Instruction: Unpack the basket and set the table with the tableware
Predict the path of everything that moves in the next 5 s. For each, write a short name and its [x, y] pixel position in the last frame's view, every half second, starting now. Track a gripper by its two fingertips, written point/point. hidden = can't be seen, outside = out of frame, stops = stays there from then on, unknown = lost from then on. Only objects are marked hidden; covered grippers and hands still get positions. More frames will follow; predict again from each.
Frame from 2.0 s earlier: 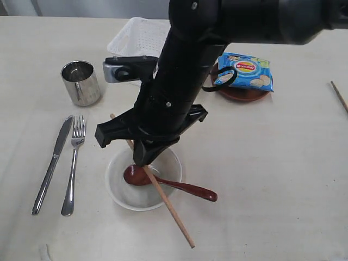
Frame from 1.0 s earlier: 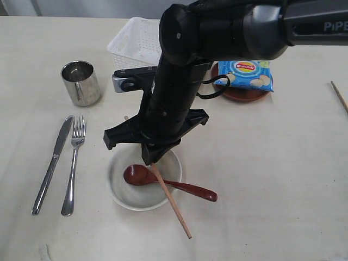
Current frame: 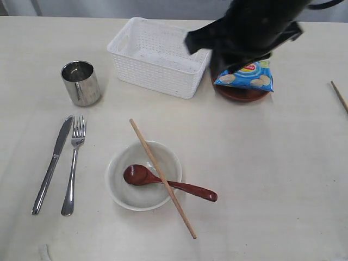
wooden chopstick: [341, 98] [341, 98] [341, 98] hidden [332, 73] [268, 105] [204, 136] [140, 168] [144, 172] [149, 176] [150, 176]
right gripper: [215, 75]/[232, 72] [333, 87]/[347, 87] [346, 120]/[347, 117] outside [329, 69]/[335, 70] [263, 100]/[269, 100] [197, 130]/[203, 130] [131, 161]/[138, 159] [136, 165]/[142, 163] [140, 169]/[146, 167] [142, 168]/[150, 165]

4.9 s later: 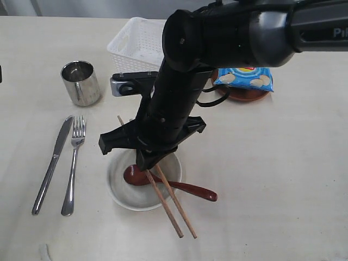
right gripper: [141, 170]/[147, 168] [145, 161]/[159, 154] [145, 161]/[164, 153] [143, 168]/[165, 159] [143, 170]/[162, 162] [144, 166]/[156, 161] [146, 141]/[159, 135] [245, 48]/[273, 41] [206, 57]/[229, 49] [208, 90]/[231, 77] [241, 79]/[261, 71]

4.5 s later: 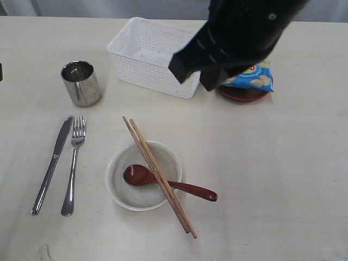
white plastic basket: [161, 57] [161, 57] [161, 57] [161, 57] [161, 57] [161, 56] [188, 24] [291, 14] [319, 50] [307, 70] [271, 66]
brown round plate: [241, 80] [241, 80] [241, 80] [241, 80] [241, 80] [241, 80] [241, 80] [241, 80] [240, 80] [234, 79] [204, 76]
blue bag of chips: [244, 72] [244, 72] [244, 72] [244, 72] [244, 72] [244, 72] [244, 72] [244, 72] [243, 72] [239, 71] [208, 70]
right gripper: [208, 90]/[231, 77] [241, 79]/[261, 71] [274, 69]/[292, 65] outside [200, 29]/[204, 26] [200, 37]/[205, 33] [198, 15]/[204, 12] outside outside [334, 89]/[340, 88] [299, 78]/[304, 77]

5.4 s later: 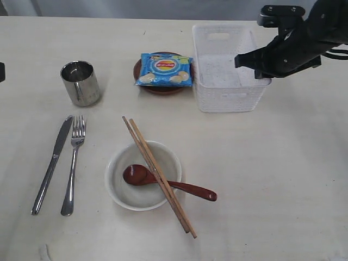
white plastic basket: [229, 69] [250, 61] [248, 71] [244, 72] stops
blue bag of chips: [165, 70] [157, 70] stops
right gripper: [257, 78]/[263, 77] [281, 79]/[287, 78] [276, 82]/[282, 80] [273, 83]/[279, 81] [270, 79]/[279, 78] [274, 55]/[295, 55] outside outside outside outside outside

